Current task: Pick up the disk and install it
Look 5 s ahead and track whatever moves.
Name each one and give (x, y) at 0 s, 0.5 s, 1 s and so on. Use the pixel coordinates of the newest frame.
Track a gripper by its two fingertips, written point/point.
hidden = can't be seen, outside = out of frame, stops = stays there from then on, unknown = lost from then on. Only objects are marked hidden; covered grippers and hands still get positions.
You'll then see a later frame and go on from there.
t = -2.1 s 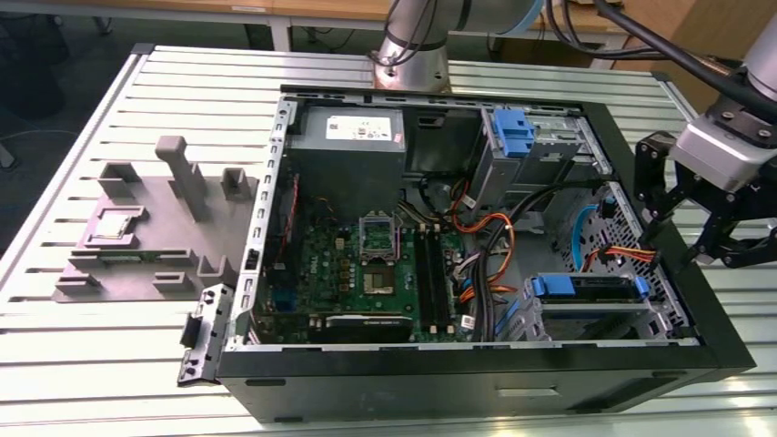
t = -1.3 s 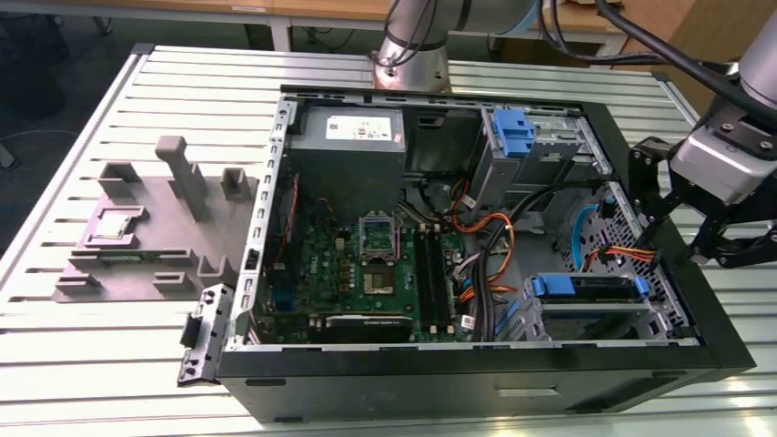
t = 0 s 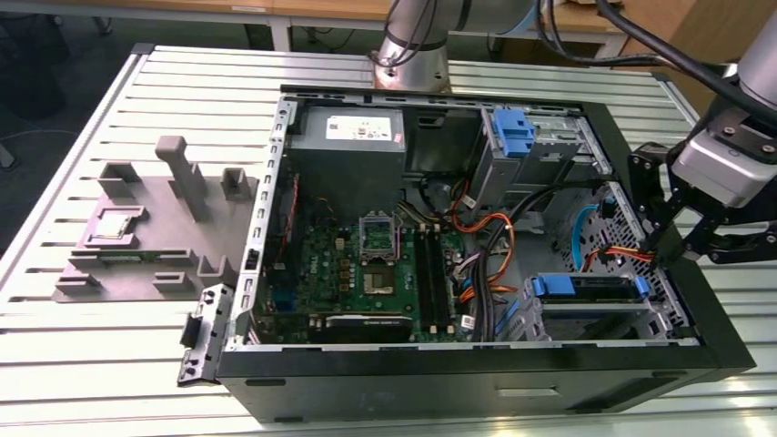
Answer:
black SATA power cable connector: (654, 260) (652, 259) (649, 259) (648, 258) (645, 258) (640, 259) (635, 260) (630, 261) stops
gripper: (650, 249)/(668, 262) (650, 250)/(668, 262) (652, 252)/(665, 261) (655, 254)/(662, 259) (647, 253)/(654, 258) (646, 255)/(653, 260) (641, 256)/(647, 261) (636, 257)/(642, 262) stops

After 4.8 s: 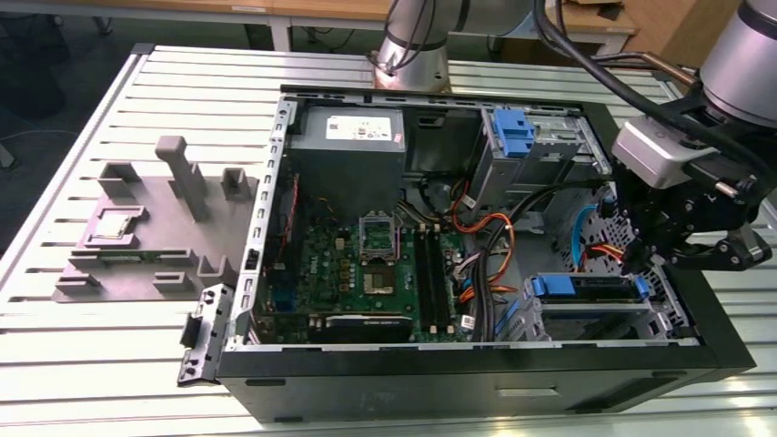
black SATA power cable connector: (625, 263) (624, 263) (623, 263) (620, 265) (617, 266) (616, 267) (615, 268) (613, 269) stops
gripper: (634, 260)/(640, 266) (634, 259)/(639, 265) (633, 260)/(638, 266) (630, 261)/(635, 267) (626, 262)/(630, 268) (626, 262)/(630, 268) (625, 264)/(629, 270) (624, 266)/(627, 272) (621, 265)/(624, 271) stops

